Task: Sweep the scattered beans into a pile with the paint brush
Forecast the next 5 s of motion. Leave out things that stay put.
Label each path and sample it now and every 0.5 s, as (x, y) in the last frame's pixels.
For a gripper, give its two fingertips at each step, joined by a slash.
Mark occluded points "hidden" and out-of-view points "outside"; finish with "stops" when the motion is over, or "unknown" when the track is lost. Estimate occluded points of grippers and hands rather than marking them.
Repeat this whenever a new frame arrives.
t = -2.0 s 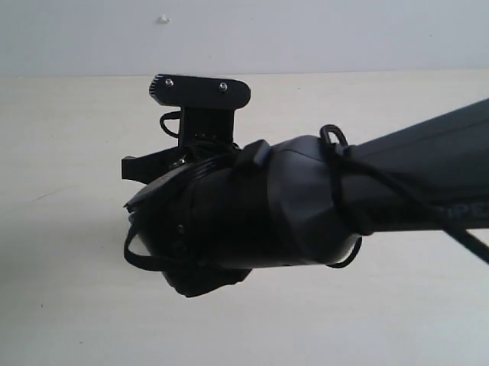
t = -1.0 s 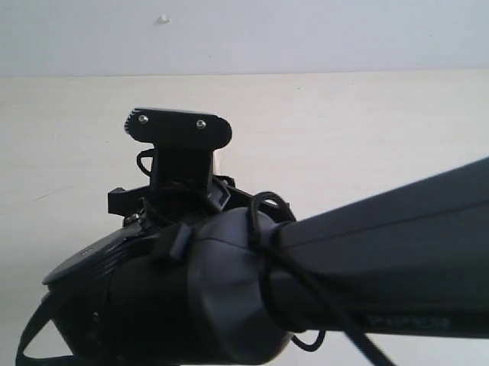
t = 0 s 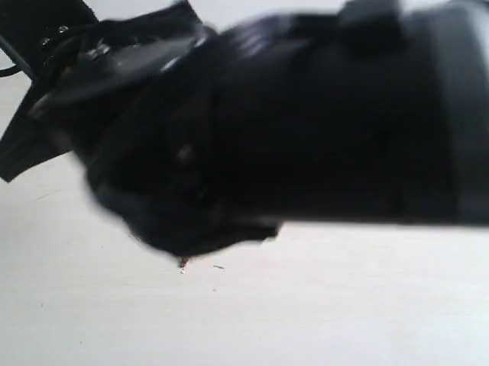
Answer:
white paint brush: hidden (133, 217) (162, 242) (156, 216) (127, 183) (98, 150) hidden hidden (219, 70) (291, 66) (330, 105)
brown beans and white grains: (173, 228) (173, 228) (173, 227) (173, 225) (174, 222) (175, 219) hidden hidden (186, 218) stops
robot's right gripper: (65, 75)/(76, 66) (96, 186)/(100, 176) (137, 224)/(140, 216) (148, 181)/(151, 174) (146, 167)/(149, 160) (103, 86)/(113, 84) (114, 142)/(123, 144) (169, 140)/(178, 141) (148, 45)/(160, 44) (278, 34)/(286, 27) (275, 33)/(281, 27)

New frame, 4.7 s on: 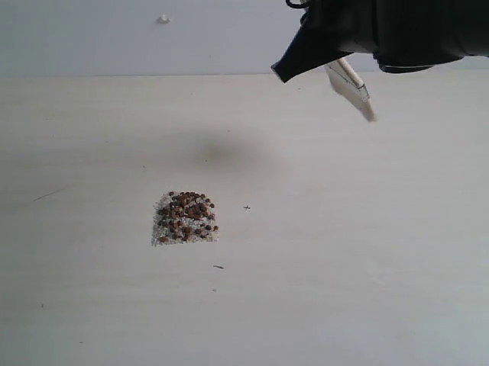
white paint brush: (338, 63) (325, 133) (311, 204) (300, 262) (300, 270) (296, 270) stops
robot's right gripper: (309, 29)/(317, 23) (246, 52)/(249, 45) (300, 165)/(304, 168) (291, 209)/(294, 212) (284, 210)/(296, 219) (301, 145)/(313, 149) outside outside outside outside outside

